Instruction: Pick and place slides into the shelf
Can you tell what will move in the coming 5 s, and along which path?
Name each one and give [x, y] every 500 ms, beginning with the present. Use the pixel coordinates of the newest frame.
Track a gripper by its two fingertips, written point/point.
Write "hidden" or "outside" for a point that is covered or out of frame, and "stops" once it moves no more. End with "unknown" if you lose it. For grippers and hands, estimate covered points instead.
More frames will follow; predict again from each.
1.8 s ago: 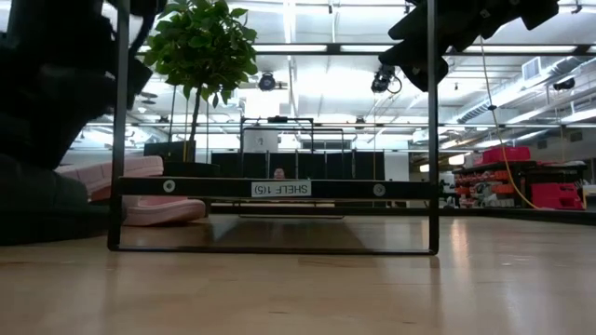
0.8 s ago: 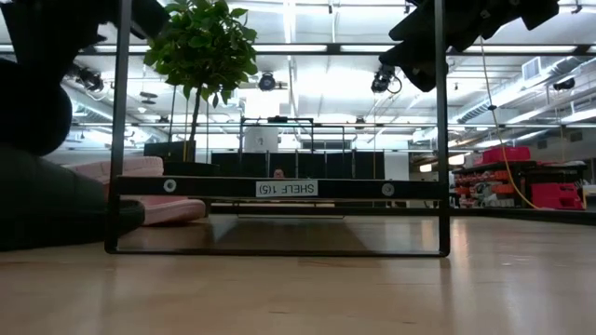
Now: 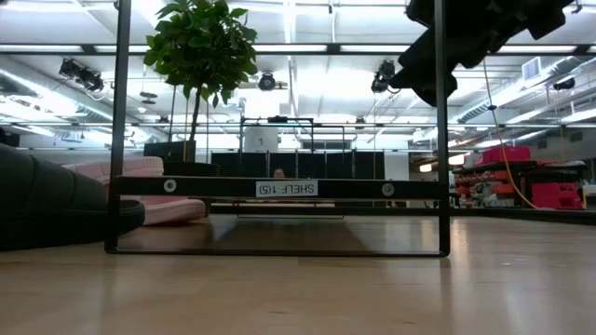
black slide sandal: hidden hidden hidden [321, 9] hidden [320, 2] [297, 5] [300, 10] [306, 8] [309, 7] [312, 6]
robot's right gripper: [401, 65]/[392, 85] [400, 63]/[391, 84] [400, 63]/[391, 83] [382, 45]/[374, 64] [391, 65]/[384, 79] [413, 74]/[402, 87] [372, 60]/[373, 57] [359, 3]/outside [378, 21]/[385, 30] [377, 43]/[376, 61] [353, 16]/[347, 54]

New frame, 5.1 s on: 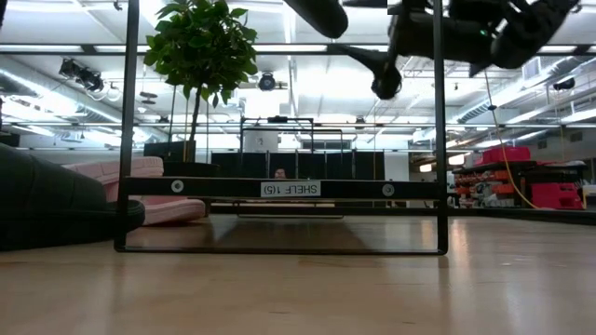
black slide sandal: [313, 6] [316, 3] [343, 3] [359, 33] [338, 61] [326, 82] [320, 114] [313, 130] [308, 131] [308, 131] [307, 141]
robot's right gripper: [344, 4]/[337, 46] outside/[308, 23] outside/[329, 4] [408, 48]/[407, 55] [402, 85]/[401, 91] [369, 88]/[368, 94] [364, 126]/[364, 131] [358, 137]/[358, 142] [347, 142]/[347, 146] [347, 144]/[347, 148] [346, 156]/[346, 161]

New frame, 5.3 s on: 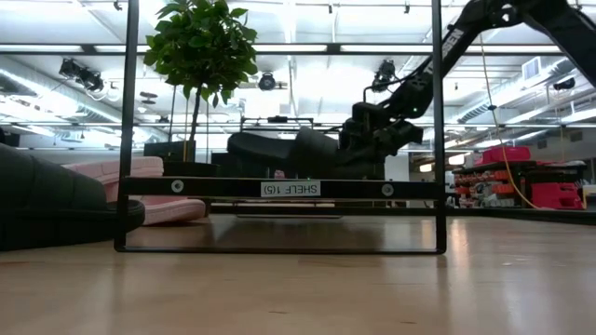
black slide sandal: [303, 154] [302, 162] [302, 165] [302, 164] [302, 162] [302, 162] [302, 167] [302, 171] stops
robot's right gripper: [337, 163]/[337, 167] [342, 175]/[343, 181] [342, 175]/[343, 183] [342, 161]/[343, 176] [346, 164]/[347, 177] [352, 168]/[352, 171] [352, 169]/[353, 177] [350, 182]/[353, 193] [352, 174]/[354, 185] [370, 119]/[372, 134] [424, 67]/[417, 92]

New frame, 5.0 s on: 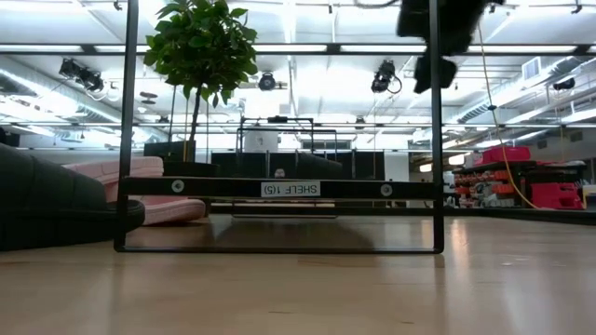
black slide sandal: [39, 201] [39, 201] [39, 201] [39, 201] [39, 201] [39, 201] [39, 201] [40, 199] [41, 167] [40, 116] [39, 64]
robot's left gripper: outside [153, 10]/[154, 10] [49, 53]/[48, 53] outside outside [21, 126]/outside [21, 156]/outside [16, 162]/outside outside outside outside
robot's right gripper: [424, 67]/[417, 92] [477, 91]/[471, 117] [487, 126]/[487, 149] [486, 122]/[482, 145] [487, 122]/[482, 145] [494, 119]/[486, 143] [494, 120]/[486, 143] [489, 123]/[482, 144] [489, 123]/[482, 144] [497, 130]/[489, 150] [498, 128]/[488, 148]

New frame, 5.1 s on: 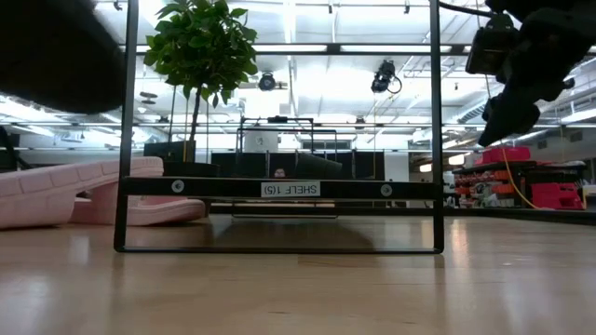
black slide sandal: [39, 54] hidden hidden hidden hidden hidden hidden hidden hidden hidden [352, 15]
robot's right gripper: [493, 123]/[483, 144] [493, 120]/[481, 142] [483, 78]/[461, 108] outside/[431, 12] outside outside outside outside outside outside outside

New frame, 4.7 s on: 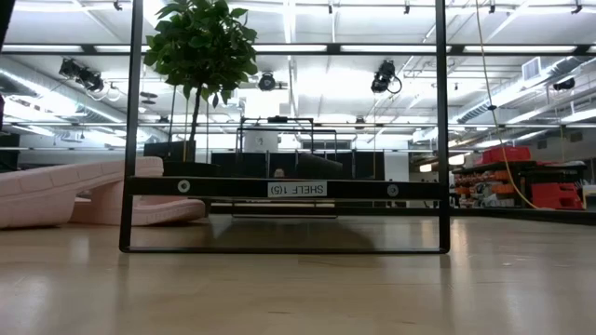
black slide sandal: hidden [352, 15] [327, 56] [307, 93] [303, 113] [299, 133] [297, 141] [296, 146] [294, 152] [298, 154] [304, 159]
robot's right gripper: outside outside [412, 46]/[407, 43] [380, 78]/[376, 75] [369, 105]/[366, 103] [364, 119]/[360, 117] [364, 117]/[360, 115] [365, 116]/[362, 114] [360, 140]/[356, 138] [363, 142]/[360, 140] [373, 157]/[367, 154]

